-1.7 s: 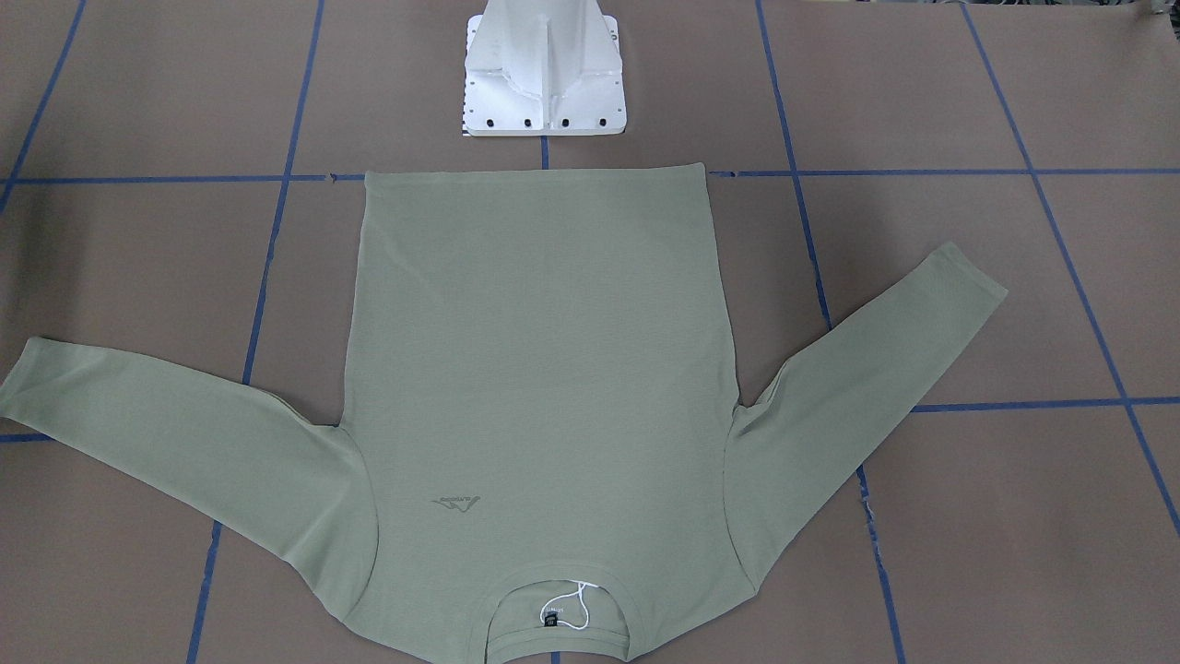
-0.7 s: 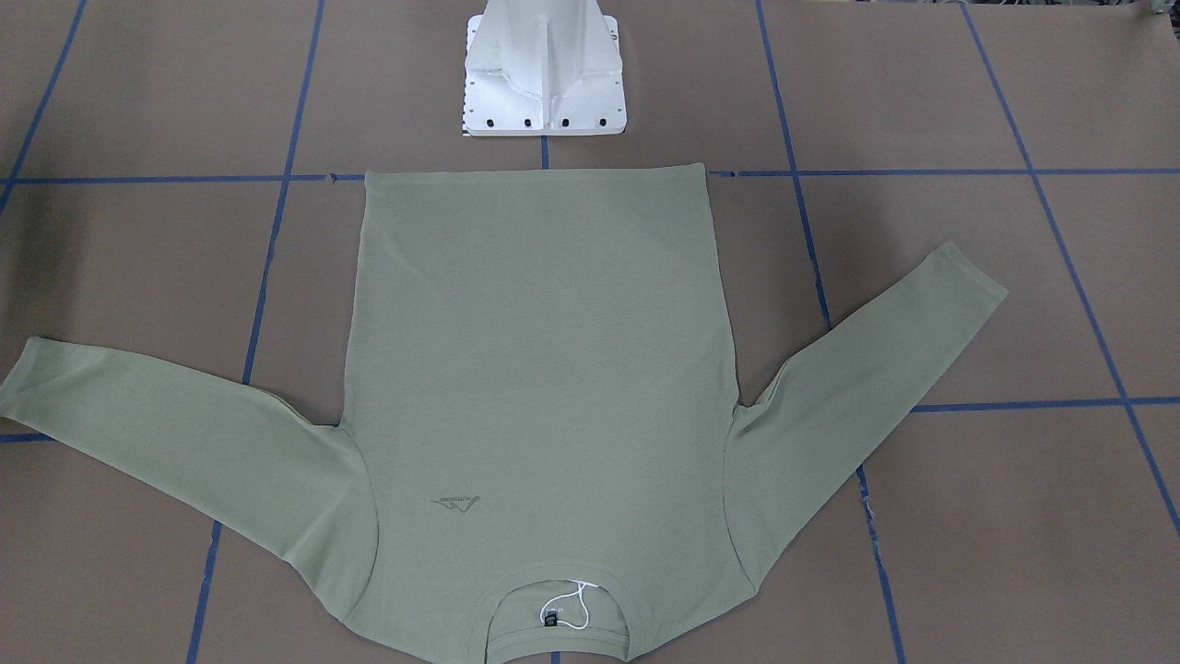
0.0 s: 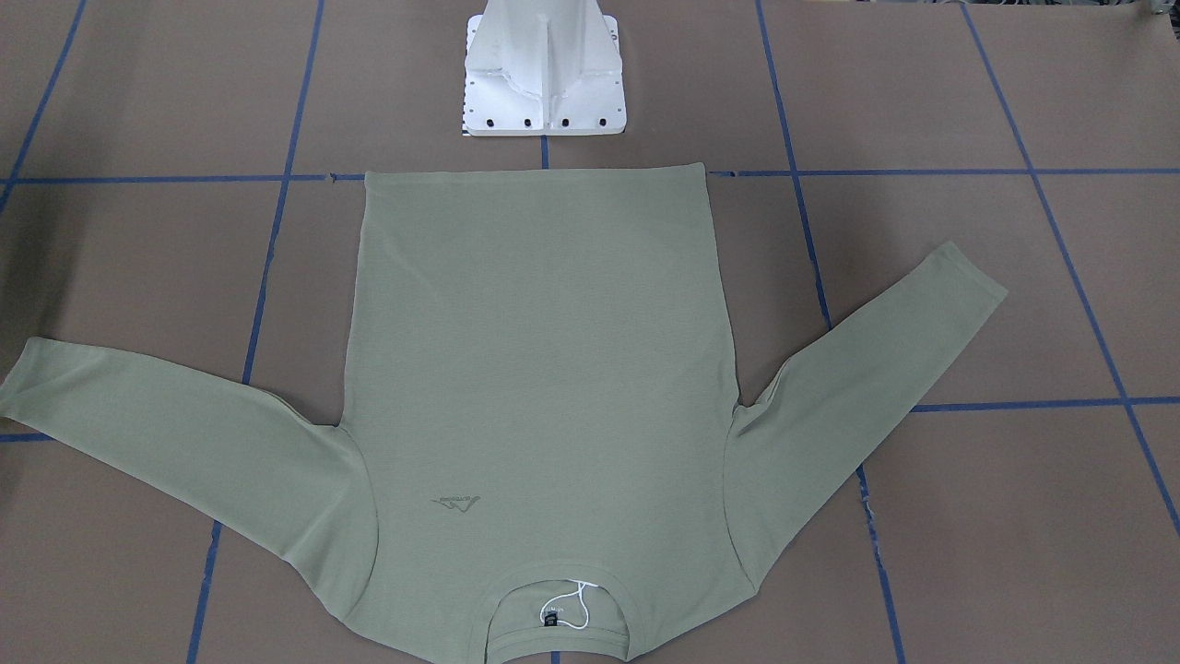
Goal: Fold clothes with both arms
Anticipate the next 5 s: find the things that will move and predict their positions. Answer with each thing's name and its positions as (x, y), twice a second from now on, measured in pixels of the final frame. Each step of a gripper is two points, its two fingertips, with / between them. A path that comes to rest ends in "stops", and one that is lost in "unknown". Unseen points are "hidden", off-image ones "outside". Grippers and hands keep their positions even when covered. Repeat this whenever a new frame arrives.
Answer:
green long-sleeve shirt: (537, 424) (537, 424) (537, 424) (537, 424) (537, 424) (537, 424) (543, 423) (556, 422) (569, 420) (574, 418) (579, 416)
robot's right gripper: outside outside (4, 418)/outside (18, 408)/outside (13, 407)/outside (10, 391)/(9, 391) (63, 317)/(62, 318) (318, 358)/(316, 358) (575, 421)/(573, 421) (691, 408)/(689, 408) (716, 401)/(714, 401)

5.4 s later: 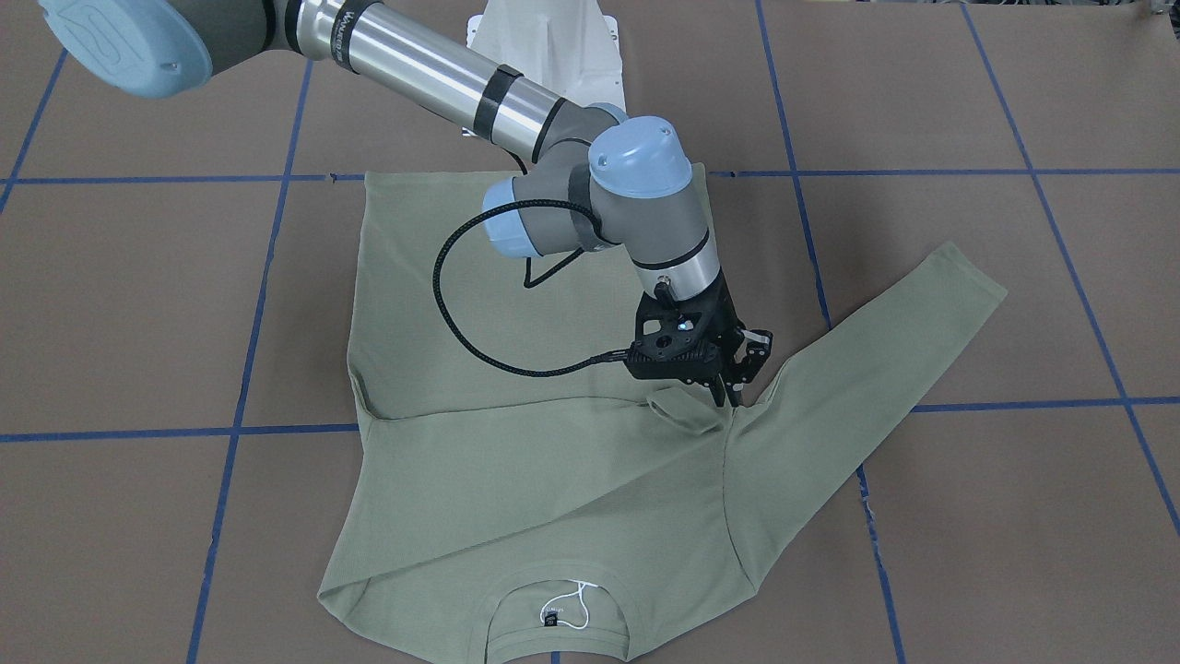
robot's left gripper: outside outside outside/(1144, 339) (1107, 340)/(1056, 329) (1055, 313)/(1010, 304) (1033, 292)/(990, 282) (1019, 288)/(977, 278) (1019, 292)/(976, 283) (1013, 291)/(970, 282) (1006, 291)/(970, 283) (982, 288)/(974, 286)
robot's right gripper: (732, 403)/(727, 403) (778, 392)/(729, 394) (730, 388)/(655, 387) (556, 406)/(488, 399) (438, 418)/(375, 411) (424, 419)/(362, 412) (421, 421)/(359, 413) (426, 421)/(364, 414) stops

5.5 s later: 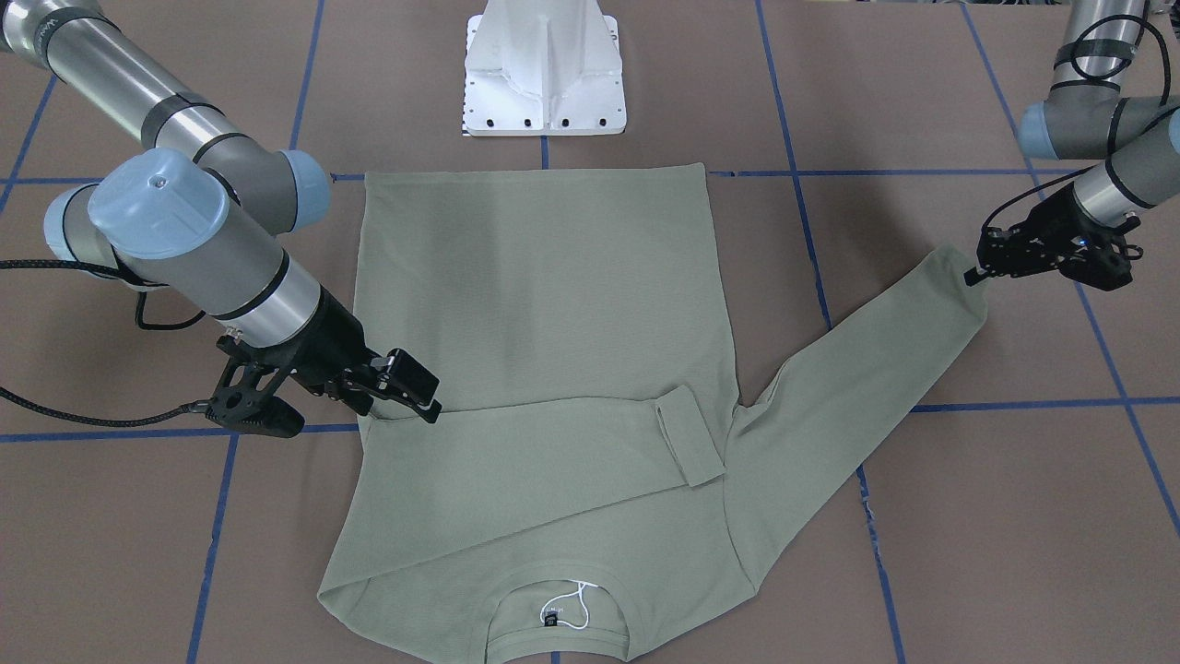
green long-sleeve shirt: (583, 415) (567, 418) (554, 420) (548, 419) stops
robot's left gripper: (956, 278)/(955, 278) (828, 293)/(826, 293) (563, 353)/(561, 353) (389, 385)/(387, 385) (363, 372)/(361, 372) (367, 350)/(318, 346) (466, 283)/(411, 272) (600, 235)/(556, 220) (652, 229)/(610, 217) stops
robot's right gripper: (427, 415)/(365, 409) (302, 421)/(241, 418) (136, 420)/(72, 419) (58, 409)/outside (50, 409)/outside (64, 407)/outside (229, 352)/(174, 345) (388, 244)/(340, 238) (411, 178)/(365, 170) (396, 179)/(355, 170) (387, 183)/(365, 178)

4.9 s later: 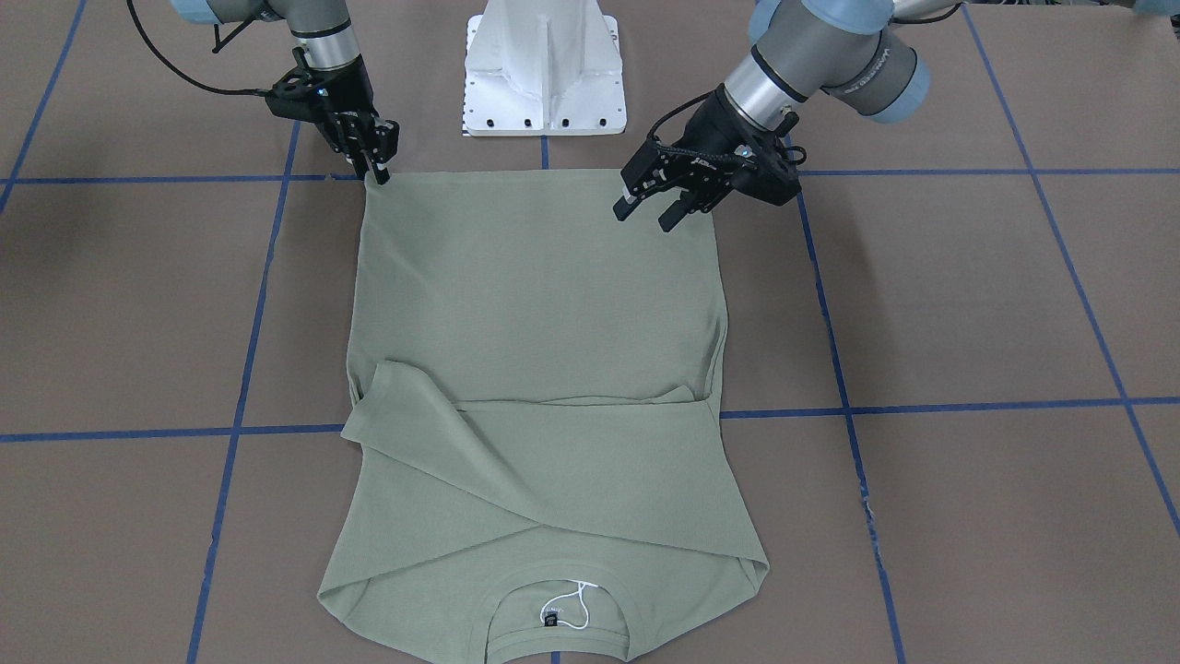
green long-sleeve shirt: (540, 417) (540, 417) (540, 417) (540, 417) (540, 417) (540, 417) (540, 414) (540, 395) (540, 377) (542, 391) (546, 430)
robot's left gripper: (659, 231)/(618, 220) (665, 231)/(624, 222) (676, 210)/(638, 212) (701, 176)/(663, 186) (707, 169)/(671, 180) (708, 168)/(678, 177) (697, 170)/(695, 170) (672, 102)/(671, 102) (669, 70)/(667, 70) (691, 161)/(689, 161) (748, 294)/(746, 294)
robot's right gripper: (389, 182)/(363, 176) (377, 181)/(375, 181) (373, 173)/(372, 173) (374, 172)/(372, 171) (373, 172)/(372, 171) (373, 172)/(372, 171) (375, 171)/(373, 171) (372, 143)/(371, 143) (356, 120)/(354, 120) (356, 219)/(354, 218) (326, 360)/(324, 359)

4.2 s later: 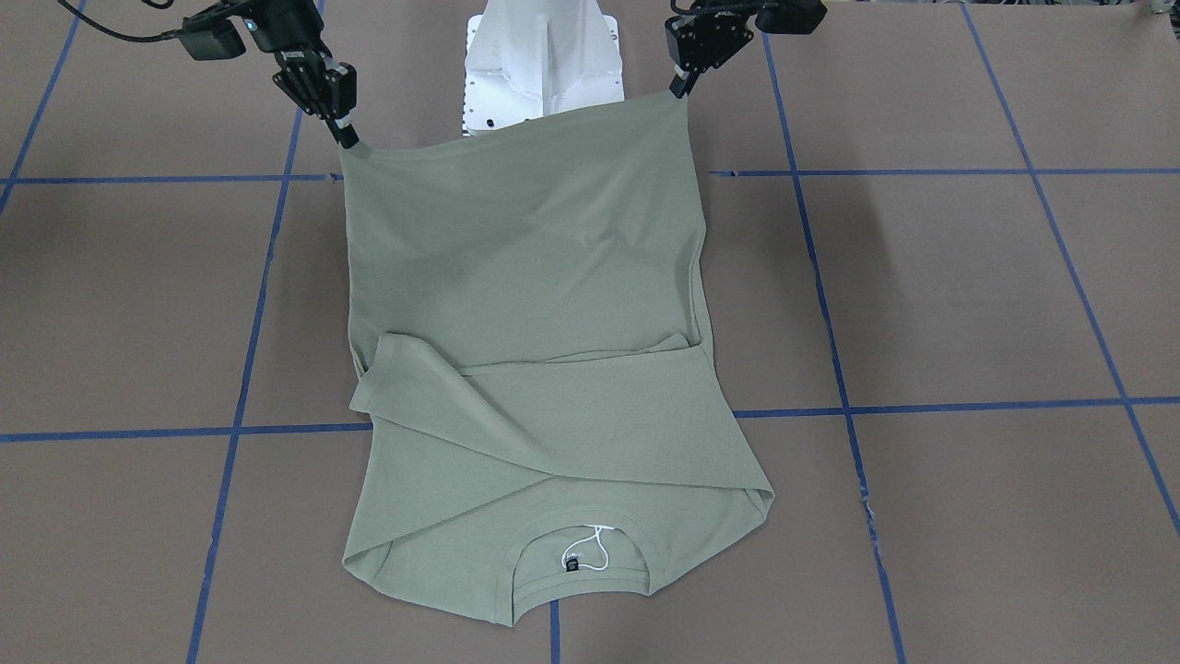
green long-sleeve shirt: (540, 369) (544, 408) (547, 447) stops
robot's left gripper: (676, 97)/(675, 97) (707, 222)/(705, 222) (774, 344)/(773, 344) (771, 437)/(769, 438) (776, 471)/(775, 471) (775, 479)/(773, 480) (787, 481)/(771, 483) (791, 479)/(770, 481) (793, 474)/(772, 476) stops
robot's right gripper: (351, 143)/(350, 143) (350, 284)/(348, 283) (322, 418)/(319, 417) (344, 500)/(341, 499) (340, 530)/(337, 529) (344, 533)/(335, 530) (359, 537)/(321, 522) (359, 408)/(316, 394) (372, 329)/(331, 311) (377, 331)/(340, 314) (375, 347)/(342, 331)

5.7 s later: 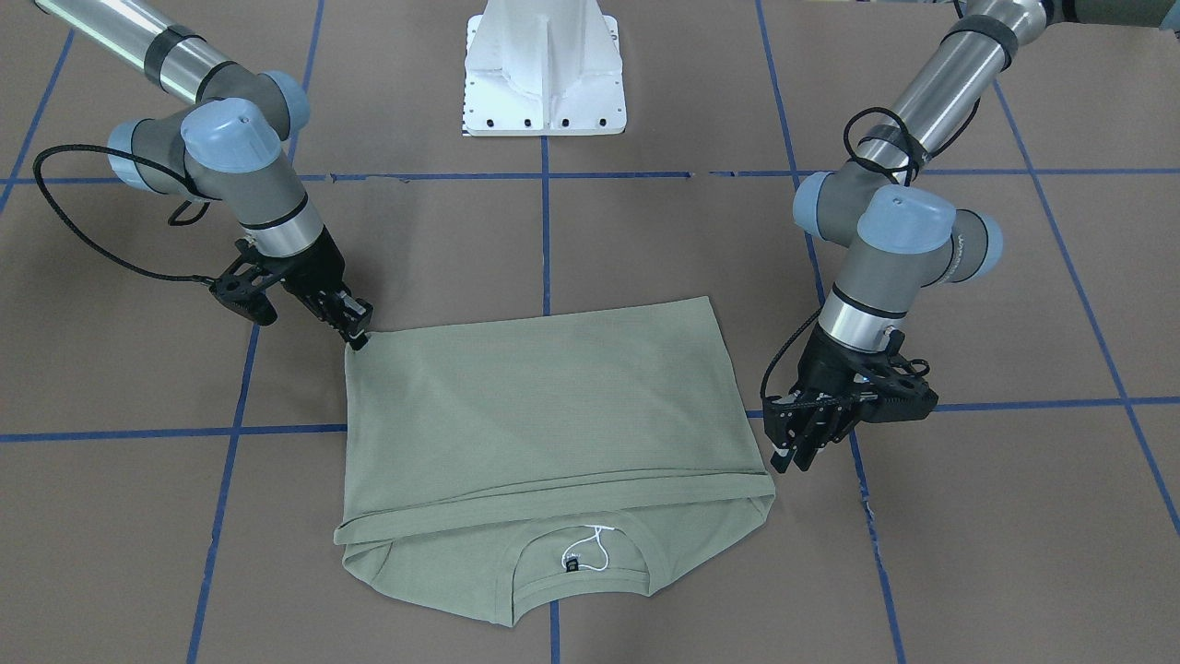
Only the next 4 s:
green long-sleeve shirt: (548, 456) (502, 381) (457, 307) (441, 275) (438, 264) (436, 253) (439, 252) stops
robot's left gripper: (797, 467)/(775, 469) (776, 423)/(754, 422) (716, 317)/(684, 310) (672, 268)/(641, 264) (648, 249)/(620, 252) (646, 241)/(617, 247) (641, 235)/(616, 240) (634, 238)/(627, 239) (652, 267)/(651, 267)
robot's right gripper: (361, 341)/(359, 340) (361, 254)/(360, 254) (376, 116)/(375, 115) (395, 52)/(369, 46) (383, 119)/(338, 104) (354, 195)/(312, 180) (360, 214)/(317, 199) stops

